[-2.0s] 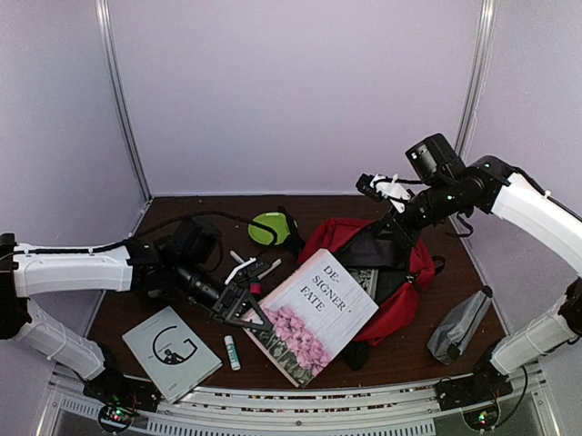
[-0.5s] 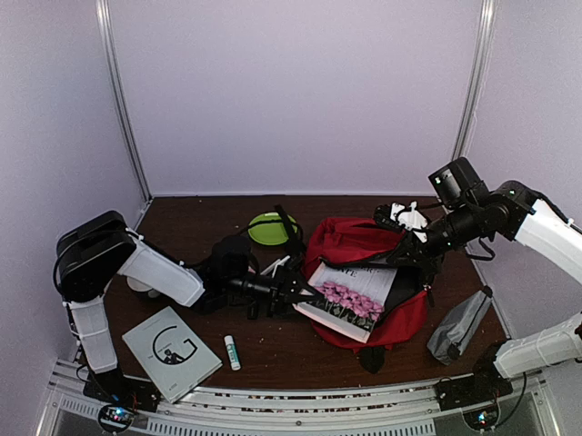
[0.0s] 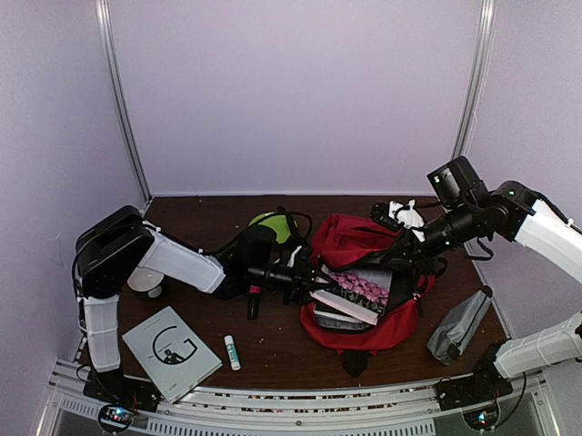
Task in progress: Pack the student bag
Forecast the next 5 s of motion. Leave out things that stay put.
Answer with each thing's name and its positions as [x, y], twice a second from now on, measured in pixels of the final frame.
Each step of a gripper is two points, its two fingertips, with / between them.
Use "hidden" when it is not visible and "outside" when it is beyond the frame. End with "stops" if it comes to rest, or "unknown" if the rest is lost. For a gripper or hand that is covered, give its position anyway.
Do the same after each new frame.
white book with pink flowers: [356, 288] [359, 284] [357, 282] [356, 281] [356, 281] [355, 283] [355, 284] [357, 279] [358, 274] [357, 271] hidden
robot's left gripper: [330, 294]/[335, 285] [336, 285]/[344, 276] [317, 286]/[336, 275] [305, 299]/[318, 300] [330, 311]/[332, 311] [296, 308]/[297, 308] [317, 294]/[318, 295] [343, 300]/[343, 300] [344, 280]/[344, 280] [287, 264]/[310, 270] [183, 298]/[214, 293]
robot's right gripper: [381, 262]/[381, 262] [382, 263]/[382, 263] [382, 256]/[382, 256] [378, 249]/[378, 248] [377, 247]/[377, 247] [380, 239]/[380, 239] [380, 245]/[380, 244] [382, 242]/[382, 241] [395, 230]/[395, 229] [404, 226]/[404, 225] [381, 311]/[377, 294]

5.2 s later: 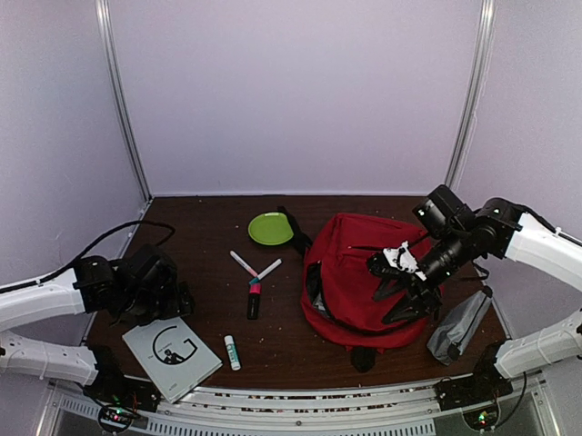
pale grey book with letter G: [172, 352] [172, 352] [173, 352] [192, 338] [228, 327] [239, 329] [241, 330] [243, 330] [248, 330] stops
white and teal glue stick: [232, 352] [232, 352] [232, 352] [242, 349] [272, 338] [285, 336] [287, 336] [304, 330] stops
black highlighter with pink cap: [254, 301] [254, 301] [254, 301] hidden [270, 304] [280, 303] [283, 302] hidden hidden [290, 301] [290, 301]
robot's left gripper: [162, 312]/[194, 302] [133, 353]/[164, 334] [139, 362]/[168, 343] [162, 343]/[188, 326] [202, 316]/[224, 304] [214, 322]/[237, 311] [211, 330]/[234, 320] [214, 331]/[236, 321] [220, 332]/[238, 323] [224, 333]/[241, 322] [220, 335]/[238, 324]
robot's right gripper: [383, 321]/[374, 299] [302, 308]/[301, 290] [276, 324]/[276, 306] [231, 321]/[239, 311] [244, 311]/[254, 303] [273, 336]/[282, 330] [269, 335]/[282, 329] [266, 333]/[282, 329] [272, 329]/[280, 328] [278, 327]/[282, 327] [275, 324]/[277, 324]

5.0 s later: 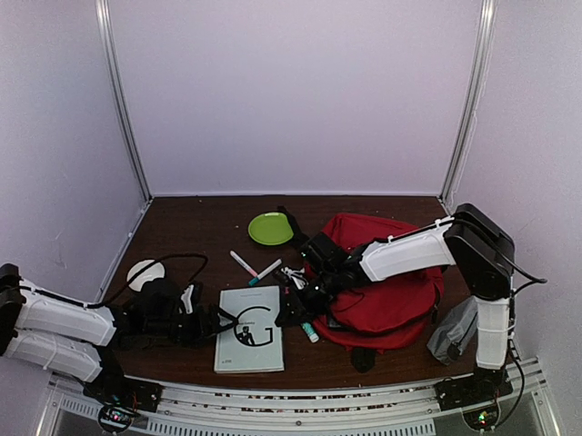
pale grey book with letter G: [249, 329] [248, 322] [252, 313] [276, 299] [292, 299] [294, 299] [293, 300] [291, 302] [289, 302] [284, 303] [284, 303]
robot's left gripper: [221, 335]/[238, 323] [223, 334]/[238, 323] [231, 331]/[242, 318] [263, 327]/[271, 315] [276, 326]/[286, 315] [276, 326]/[286, 315] [274, 327]/[282, 318] [274, 327]/[282, 319] [274, 330]/[281, 323] [269, 333]/[276, 326] [259, 325]/[268, 316]
robot's right gripper: [276, 325]/[278, 325] [270, 312]/[271, 312] [263, 298]/[263, 298] [280, 275]/[280, 275] [301, 277]/[309, 273] [294, 271]/[305, 265] [287, 272]/[300, 265] [285, 284]/[296, 279] [281, 269]/[289, 268] [277, 274]/[283, 273] [281, 277]/[284, 277]

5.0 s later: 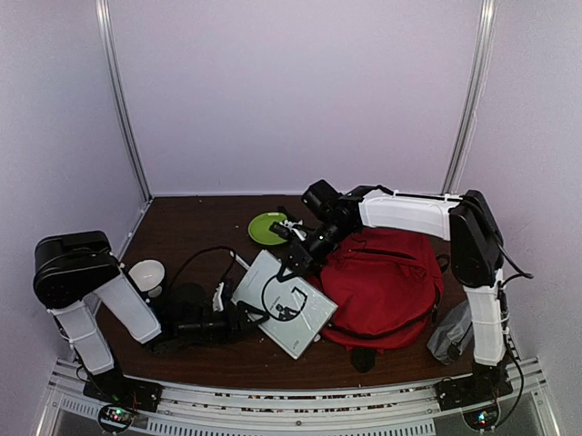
pale grey book with letter G: [284, 303] [307, 209] [321, 180] [327, 186] [332, 187] [334, 188] [314, 224] [272, 250] [249, 265] [250, 271] [278, 296]
robot's left gripper: [259, 325]/[268, 316] [253, 229]/[269, 228] [295, 224]/[308, 224] [311, 221]/[316, 220] [316, 219]/[321, 217] [321, 220]/[322, 218] [307, 250]/[309, 248] [251, 265]/[254, 264] [222, 283]/[226, 283] [226, 285]/[229, 284] [252, 307]/[254, 306]
robot's right gripper: [281, 277]/[284, 277] [321, 182]/[322, 185] [342, 153]/[341, 157] [345, 158]/[344, 162] [351, 160]/[350, 163] [353, 162]/[352, 165] [386, 165]/[388, 168] [389, 296]/[387, 271] [391, 346]/[382, 320] [378, 305]/[378, 304] [399, 224]/[400, 223]

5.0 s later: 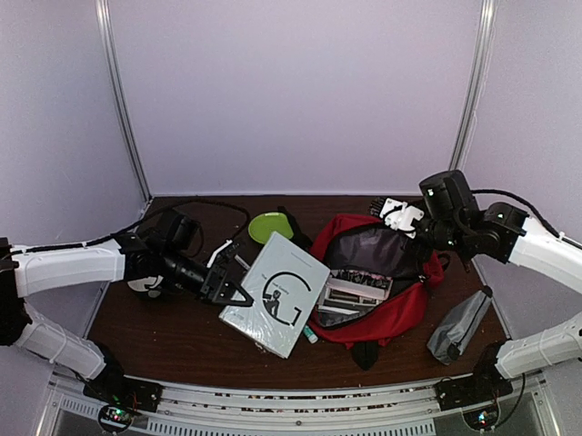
pale grey book with letter G: [275, 294] [319, 320] [347, 301] [358, 301] [360, 287] [356, 280] stops
robot's left gripper: [249, 304]/[252, 303] [288, 328]/[289, 326] [322, 308]/[323, 304] [336, 306]/[337, 302] [337, 282]/[340, 278] [333, 274]/[340, 267] [306, 262]/[320, 258] [305, 306]/[305, 306] [320, 295]/[320, 295] [344, 278]/[344, 278] [323, 299]/[323, 299]
robot's right gripper: [398, 229]/[398, 228] [402, 221]/[403, 220] [402, 233]/[402, 233] [402, 236]/[402, 235] [408, 255]/[408, 254] [413, 267]/[413, 266] [410, 256]/[410, 255] [401, 233]/[401, 232] stops

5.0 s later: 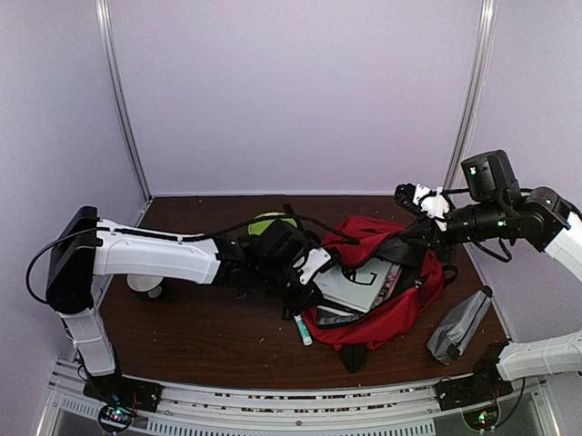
pale grey book with letter G: [355, 278] [364, 268] [370, 260] [367, 264] [366, 266] hidden hidden hidden hidden hidden hidden
robot's left gripper: [323, 302]/[323, 302] [347, 294]/[347, 294] [348, 283]/[348, 283] [325, 285]/[330, 293] [341, 262]/[359, 295] [366, 262]/[366, 263] [365, 271]/[365, 271] [369, 254]/[369, 255] [375, 247]/[376, 247] stops
robot's right gripper: [402, 236]/[402, 235] [403, 238]/[403, 237] [405, 251]/[405, 250] [406, 267]/[406, 267] [399, 269]/[399, 269] [408, 273]/[410, 263] [436, 271]/[447, 260] [428, 280]/[437, 274] [409, 248]/[417, 245] [435, 232]/[444, 227] [481, 322]/[476, 295]

